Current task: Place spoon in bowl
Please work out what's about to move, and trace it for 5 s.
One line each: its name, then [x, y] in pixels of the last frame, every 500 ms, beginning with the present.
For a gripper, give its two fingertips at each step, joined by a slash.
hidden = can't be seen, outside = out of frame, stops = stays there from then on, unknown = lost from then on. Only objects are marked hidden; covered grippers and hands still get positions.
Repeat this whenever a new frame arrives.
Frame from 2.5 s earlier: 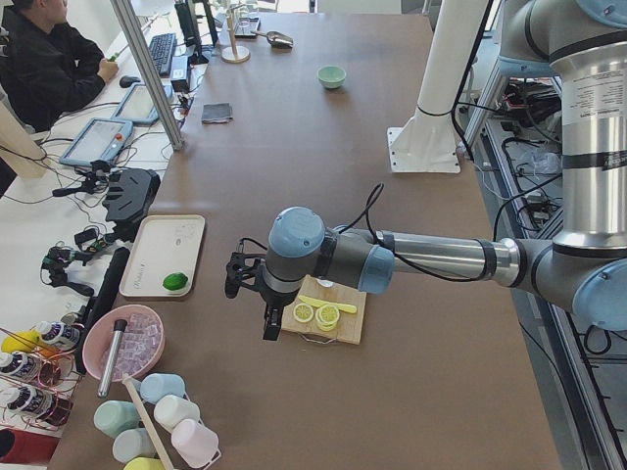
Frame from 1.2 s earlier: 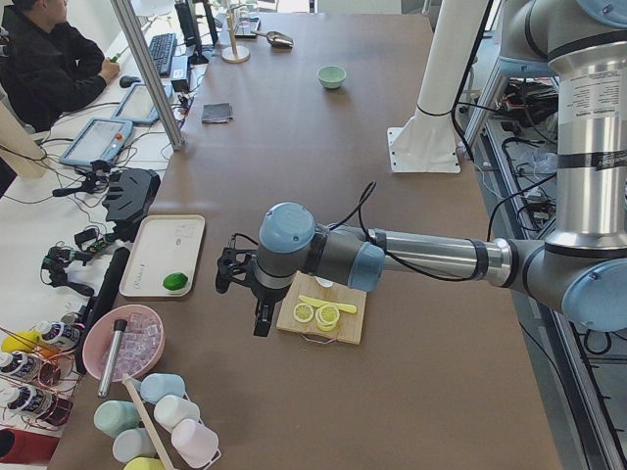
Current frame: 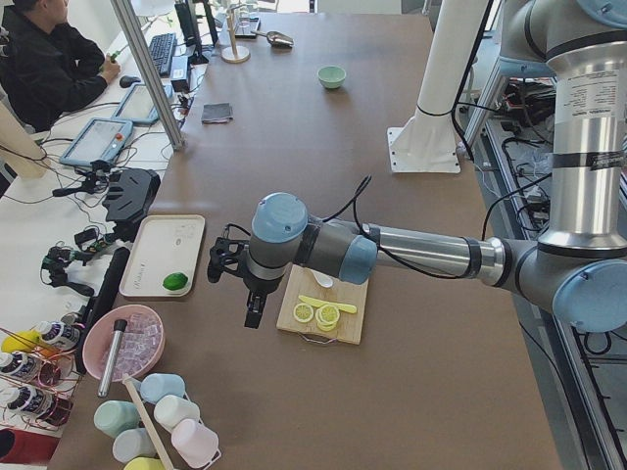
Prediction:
robot's left gripper: [250, 322]/[258, 286] [254, 331]/[261, 295] [254, 337]/[260, 301] [237, 316]/[248, 282] [218, 282]/[234, 254] [221, 276]/[234, 247] [227, 277]/[238, 248] stops
robot's right gripper: [312, 10]/[312, 3] [312, 11]/[312, 4] [309, 11]/[309, 4] [304, 13]/[302, 6] [300, 19]/[297, 13] [303, 33]/[299, 28] [312, 54]/[311, 49] [323, 68]/[323, 63] [332, 73]/[331, 66] [333, 76]/[332, 72] [331, 74]/[331, 73]

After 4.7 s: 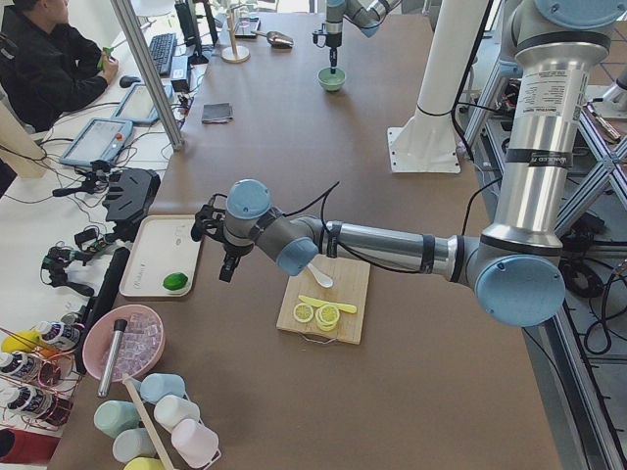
light green bowl: [332, 79] [323, 91] [314, 102] [306, 114] [302, 126] [299, 139] [297, 144] stops
robot's left gripper: [227, 276]/[239, 247] [227, 276]/[239, 247] [226, 276]/[238, 247] [230, 271]/[243, 243] [235, 267]/[248, 240] [244, 257]/[257, 231] [252, 246]/[265, 221] [269, 242]/[283, 219] [288, 255]/[304, 234] [295, 264]/[312, 245] [299, 270]/[315, 252]
robot's right gripper: [332, 75]/[332, 74] [328, 75]/[328, 75] [314, 90]/[314, 90] [304, 113]/[304, 112] [296, 129]/[296, 128] [298, 136]/[298, 135] [297, 139]/[298, 136] [290, 120]/[293, 112] [292, 92]/[293, 85] [291, 77]/[292, 71] [289, 73]/[291, 67]

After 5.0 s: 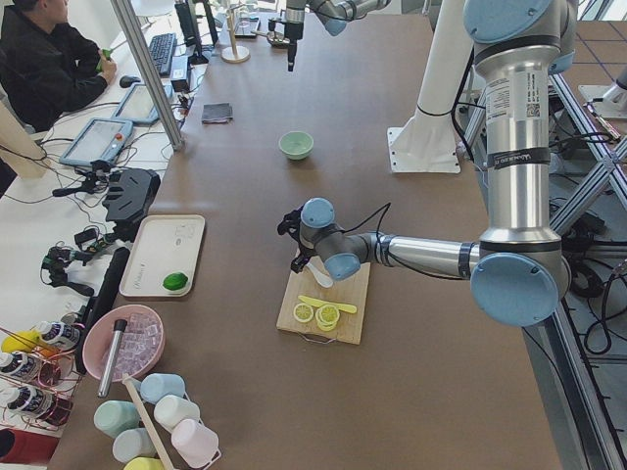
white spoon: [317, 273] hidden hidden hidden [293, 151] [292, 149] [291, 146] [290, 143] [291, 143] hidden hidden
robot's left gripper: [299, 270]/[315, 252] [304, 267]/[311, 260] [309, 258]/[311, 256] [300, 214]/[302, 212] [286, 155]/[287, 153] [280, 130]/[281, 128] [274, 126]/[275, 124] [277, 133]/[278, 131] [279, 135]/[281, 130] [264, 139]/[272, 121] [233, 179]/[249, 161]
robot's right gripper: [289, 73]/[291, 67] [289, 72]/[290, 66] [289, 72]/[291, 67] [289, 70]/[290, 64] [287, 61]/[288, 55] [284, 52]/[285, 45] [287, 44]/[289, 37] [289, 41]/[292, 34] [290, 40]/[292, 33] [296, 35]/[300, 28] [305, 28]/[307, 21]

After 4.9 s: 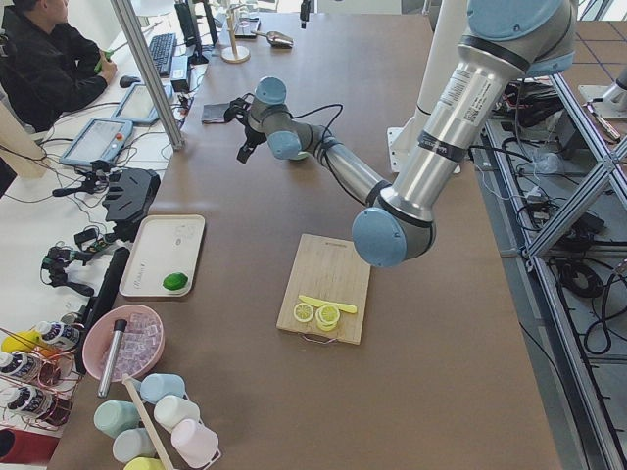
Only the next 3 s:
robot's left gripper: [243, 163]/[257, 145] [225, 229]/[241, 206] [231, 304]/[246, 275] [254, 337]/[264, 303] [275, 339]/[282, 303] stops
robot's right gripper: [303, 30]/[306, 23] [312, 19]/[313, 11] [323, 7]/outside stops

